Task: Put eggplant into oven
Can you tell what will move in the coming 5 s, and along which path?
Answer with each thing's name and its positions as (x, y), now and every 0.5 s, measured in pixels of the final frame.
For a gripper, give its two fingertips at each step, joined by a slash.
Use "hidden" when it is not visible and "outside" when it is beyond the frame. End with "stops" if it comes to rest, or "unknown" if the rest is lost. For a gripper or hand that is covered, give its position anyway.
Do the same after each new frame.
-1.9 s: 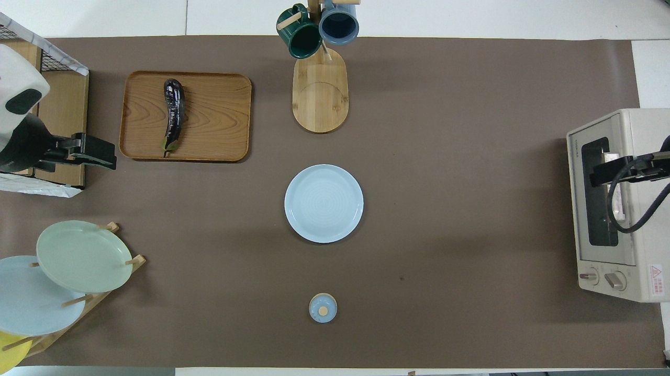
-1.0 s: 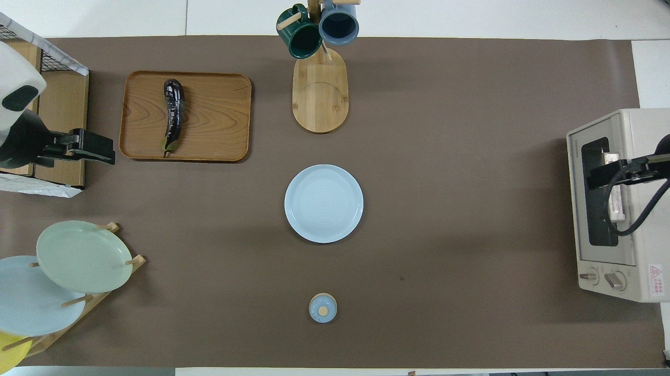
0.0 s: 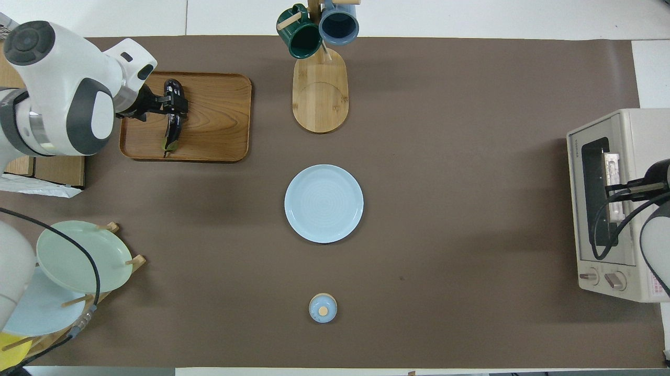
dark purple eggplant: (173, 116) (173, 116) (173, 116) (170, 114) (175, 129) (244, 173) (312, 213) (323, 211) (323, 206) stops
oven door with glass window: (601, 189) (601, 189) (600, 189) (596, 189) (580, 191) (562, 193) (550, 195) (546, 196) stops
robot's left gripper: (187, 101)/(152, 105) (189, 102)/(155, 105) (186, 107)/(164, 108) (179, 104)/(165, 106) (180, 112)/(163, 115) (284, 173)/(268, 176) (331, 200)/(317, 202) (330, 195)/(317, 197) (335, 189)/(306, 195) (243, 136)/(202, 147) (142, 138)/(93, 145)
robot's right gripper: (619, 199)/(619, 199) (614, 198)/(614, 199) (612, 199)/(612, 199) (602, 199)/(601, 199) (570, 198)/(570, 199) (527, 191)/(527, 191) (506, 188)/(505, 188) (497, 189)/(497, 189) (462, 178)/(458, 178) (440, 170)/(401, 175) (332, 191)/(290, 192)

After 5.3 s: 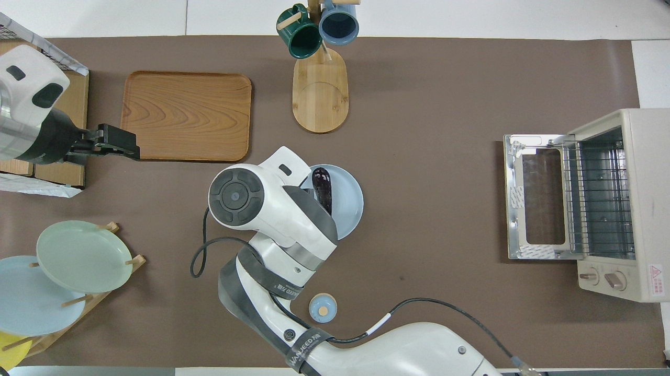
dark purple eggplant: (323, 205) (323, 204) (323, 203) (336, 195) (395, 175) hidden hidden (599, 170) (599, 173) (600, 176) hidden
light blue plate: (325, 204) (325, 203) (326, 202) (338, 195) (395, 177) hidden (581, 176) (592, 175) (593, 178) (593, 181) (600, 181)
robot's left gripper: (133, 151)/(82, 158) (136, 162)/(82, 165) (135, 159)/(79, 160) (127, 163)/(71, 162) (124, 167)/(69, 166) stops
robot's right gripper: (299, 197)/(259, 200) (294, 197)/(272, 200) (293, 204)/(283, 205) (298, 200)/(297, 200) (371, 179)/(370, 179) (478, 183)/(477, 183) (540, 193)/(539, 193) (561, 192)/(560, 192) (561, 196)/(559, 197) (555, 184)/(537, 193) (505, 181)/(505, 181)

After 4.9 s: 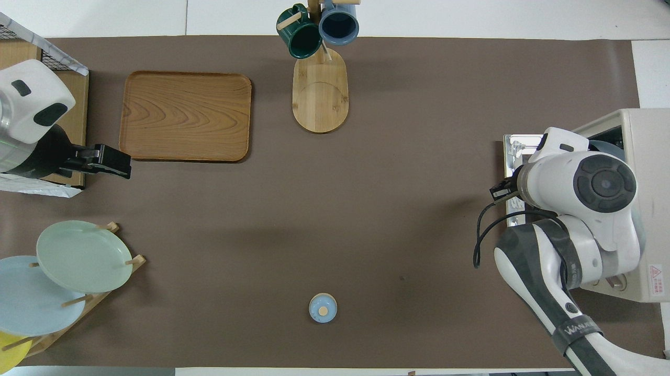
oven door with glass window: (543, 196) (543, 196) (544, 196) (550, 195) (571, 192) (595, 190) (601, 189) stops
robot's right gripper: (509, 181)/(508, 181) (499, 187)/(499, 187) (499, 191)/(499, 191) (508, 187)/(508, 187) (570, 167)/(570, 167) (615, 177)/(615, 177) (628, 167)/(613, 172) (635, 162)/(582, 176) (645, 165)/(590, 178) (647, 168)/(592, 178) (641, 166)/(586, 176)

